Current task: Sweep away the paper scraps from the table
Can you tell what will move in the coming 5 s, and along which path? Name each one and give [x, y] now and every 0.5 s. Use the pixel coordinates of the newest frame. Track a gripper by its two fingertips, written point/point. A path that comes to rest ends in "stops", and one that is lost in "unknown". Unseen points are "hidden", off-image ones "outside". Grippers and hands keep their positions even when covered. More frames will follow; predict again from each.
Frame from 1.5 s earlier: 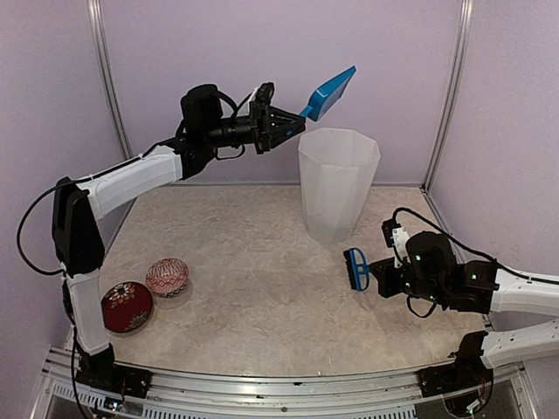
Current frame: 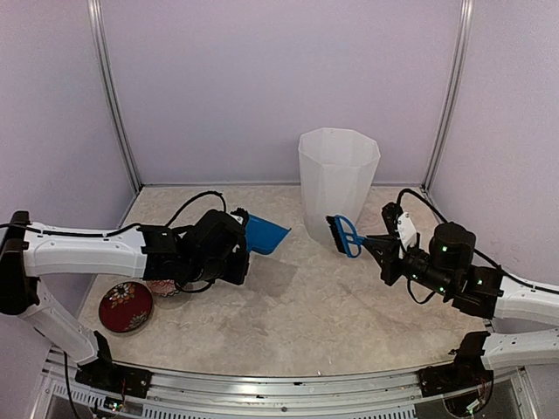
blue dustpan: [260, 237] [271, 264] [276, 276] stops
blue hand brush: [348, 237] [327, 254] [309, 257] [293, 257] [283, 267] [280, 276] stops
robot's left gripper: [240, 260]/[245, 262] [256, 285]/[261, 286] [258, 297]/[266, 299] [240, 284]/[264, 288] [190, 241]/[219, 237] [152, 212]/[185, 207] [140, 213]/[171, 207] [138, 212]/[169, 205] [124, 208]/[155, 199] [115, 209]/[145, 200] [124, 211]/[154, 205]
robot's right gripper: [365, 241]/[366, 240] [345, 256]/[345, 255] [327, 267]/[327, 266] [307, 260]/[307, 259] [287, 273]/[287, 272] [282, 286]/[282, 282] [282, 306]/[285, 279] [305, 284]/[315, 249] [338, 232]/[363, 207] [395, 232]/[428, 221] [412, 234]/[444, 229]

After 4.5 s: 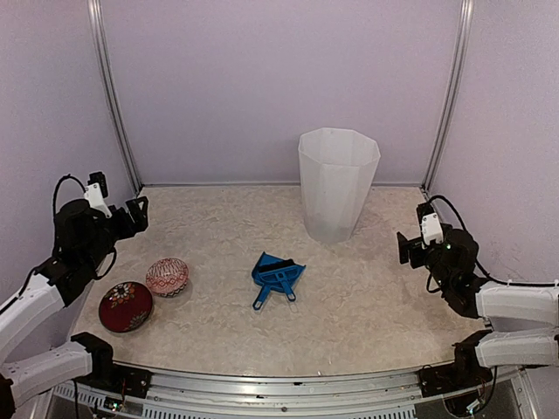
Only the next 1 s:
robot's left gripper: [115, 208]/[145, 199] [125, 210]/[155, 204] [125, 214]/[155, 209]
robot's right gripper: [398, 233]/[431, 223] [413, 233]/[444, 228] [414, 228]/[445, 224]

